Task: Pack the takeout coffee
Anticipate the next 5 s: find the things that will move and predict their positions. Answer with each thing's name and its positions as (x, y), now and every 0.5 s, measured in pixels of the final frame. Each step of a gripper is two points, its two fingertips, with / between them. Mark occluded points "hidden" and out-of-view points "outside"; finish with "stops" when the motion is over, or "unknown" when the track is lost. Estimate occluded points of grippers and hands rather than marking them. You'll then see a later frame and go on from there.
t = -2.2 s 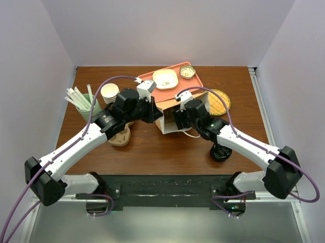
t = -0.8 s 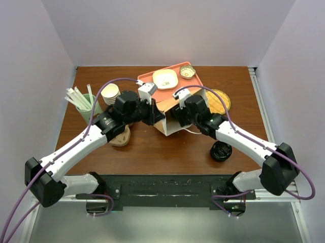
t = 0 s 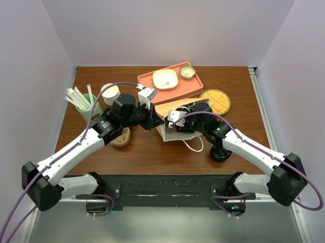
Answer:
brown paper bag: (182, 119) (179, 120) (177, 119) (175, 118) (173, 116) (173, 115) (172, 116) (169, 116) stops
robot's left gripper: (164, 122)/(164, 122) (162, 123)/(162, 123) (162, 122)/(162, 122) (162, 123)/(162, 123) (161, 121)/(161, 121) (160, 120)/(160, 120) (159, 121)/(159, 121) (158, 122)/(158, 122) stops
robot's right gripper: (183, 123)/(186, 111) (179, 125)/(181, 112) (177, 122)/(181, 109) (175, 122)/(178, 109) (171, 120)/(174, 110) (172, 115)/(173, 113) (172, 119)/(176, 107) (168, 119)/(171, 107) (167, 121)/(170, 109) (168, 116)/(169, 112) (170, 116)/(171, 112)

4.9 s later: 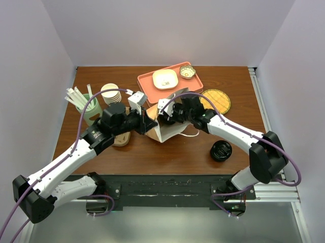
brown paper bag: (168, 116) (168, 117) (167, 116) (165, 115) (164, 115) (163, 115) (163, 114) (166, 113) (169, 112) (177, 108) (178, 115)
coffee cup with black lid: (164, 119) (164, 119) (163, 119) (162, 119) (161, 119) (161, 118) (161, 118) (164, 116) (167, 114) (174, 113) (176, 120)
robot's left gripper: (157, 123)/(157, 123) (158, 124)/(158, 124) (157, 124)/(157, 124) (157, 123)/(157, 123) (158, 124)/(158, 124) (158, 123)/(158, 123) (158, 123)/(158, 123) (157, 121)/(157, 121) (157, 115)/(157, 115) (157, 106)/(157, 106) (153, 109)/(153, 109)
robot's right gripper: (169, 116)/(170, 112) (174, 119)/(177, 111) (168, 121)/(172, 109) (165, 119)/(169, 109) (163, 121)/(168, 108) (164, 116)/(165, 112) (166, 114)/(166, 113) (169, 114)/(170, 113) (170, 109)/(171, 108) (173, 112)/(174, 111) (174, 113)/(174, 113)

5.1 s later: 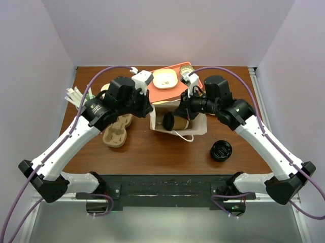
brown paper bag: (178, 117) (181, 125) (178, 125) (179, 122) (179, 120) (178, 123) (175, 122) (173, 121) (171, 120) (168, 119) (169, 119)
coffee cup with black lid: (176, 121) (180, 129) (179, 127) (176, 127) (177, 126) (174, 128) (172, 128) (170, 129) (168, 129) (165, 126) (165, 125)
pulp cup carrier: (174, 119) (176, 126) (175, 127) hidden hidden hidden hidden hidden hidden hidden hidden
robot's left gripper: (152, 108)/(152, 108) (155, 119)/(155, 119) (156, 121)/(156, 121) (159, 124)/(159, 124) (159, 121)/(159, 121) (159, 123)/(159, 123) (160, 127)/(160, 127) (160, 127)/(160, 127) (159, 128)/(159, 128) (158, 126)/(158, 126) (158, 125)/(158, 125)
robot's right gripper: (174, 113)/(174, 113) (175, 118)/(178, 116) (173, 132)/(181, 129) (169, 132)/(182, 127) (169, 129)/(182, 124) (170, 132)/(183, 125) (166, 131)/(178, 125) (162, 130)/(173, 124) (160, 133)/(172, 123) (161, 129)/(171, 120) (167, 124)/(170, 122)

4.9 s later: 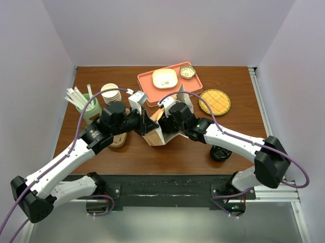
brown paper bag: (168, 118) (174, 119) (175, 118) (167, 115) (164, 113) (158, 130) (156, 127) (157, 124) (158, 123) stops
coffee cup with black lid: (165, 126) (167, 124) (167, 120) (164, 105) (171, 82) (198, 69) (194, 98) (194, 119) (198, 123) (204, 120) (204, 120)
pulp cup carrier: hidden hidden hidden (165, 116) (164, 117) (162, 130) (160, 133) (159, 133) hidden hidden hidden
robot's left gripper: (158, 125)/(158, 125) (157, 123)/(157, 123) (155, 115)/(155, 115) (147, 107)/(147, 107) (144, 110)/(144, 110) (136, 112)/(136, 112) (134, 111)/(134, 111) (135, 111)/(135, 111) (137, 109)/(137, 109) (136, 105)/(143, 106) (122, 102)/(140, 101)
robot's right gripper: (166, 125)/(170, 121) (169, 123)/(170, 122) (169, 118)/(170, 116) (167, 106)/(169, 105) (179, 82)/(182, 81) (204, 69)/(207, 69) (198, 99)/(201, 100) (199, 118)/(201, 119) (203, 120)/(206, 122) (210, 116)/(218, 120) (203, 107)/(220, 106)

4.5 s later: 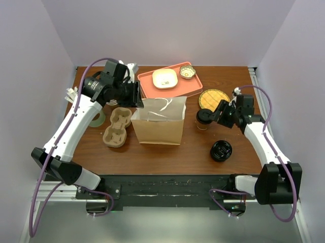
coffee cup with black lid: (204, 119) (204, 120) (204, 120) (204, 121) (204, 121) (204, 121) (204, 121) (205, 123) (205, 106) (195, 96) (169, 102)
robot's left gripper: (136, 106)/(143, 106) (123, 101)/(140, 101) (120, 109)/(139, 109) (120, 109)/(139, 109) (120, 109)/(139, 109) (120, 109)/(139, 109) (120, 109)/(139, 109) (122, 104)/(137, 104) (136, 104)/(141, 105) (131, 91)/(143, 92) (140, 105)/(141, 105)
robot's right gripper: (209, 118)/(217, 122) (204, 105)/(221, 105) (199, 118)/(215, 114) (196, 116)/(212, 112) (197, 116)/(212, 112) (197, 119)/(211, 115) (198, 118)/(211, 115) (200, 120)/(213, 117) (201, 93)/(216, 90) (199, 91)/(213, 87) (173, 105)/(184, 94)

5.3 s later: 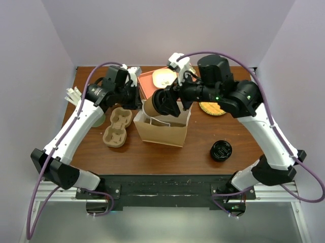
brown paper bag: (162, 124) (164, 125) (168, 125) (168, 127) (167, 130) (167, 132) (167, 134) (170, 134) (168, 133) (167, 132) (170, 129)
coffee cup with black lid: (157, 104) (160, 112) hidden hidden hidden hidden hidden hidden hidden hidden hidden
robot's left gripper: (143, 107)/(143, 107) (145, 108)/(145, 108) (147, 111)/(147, 111) (146, 122)/(146, 122) (147, 120)/(147, 120) (150, 120)/(150, 120) (146, 123)/(146, 123) stops
robot's right gripper: (160, 107)/(170, 95) (158, 116)/(168, 102) (166, 126)/(175, 112) (161, 131)/(167, 117) (163, 139)/(166, 124) (168, 141)/(171, 126) (175, 140)/(178, 126) (177, 137)/(182, 123) (179, 137)/(184, 124) (179, 136)/(185, 123) (179, 133)/(185, 121)

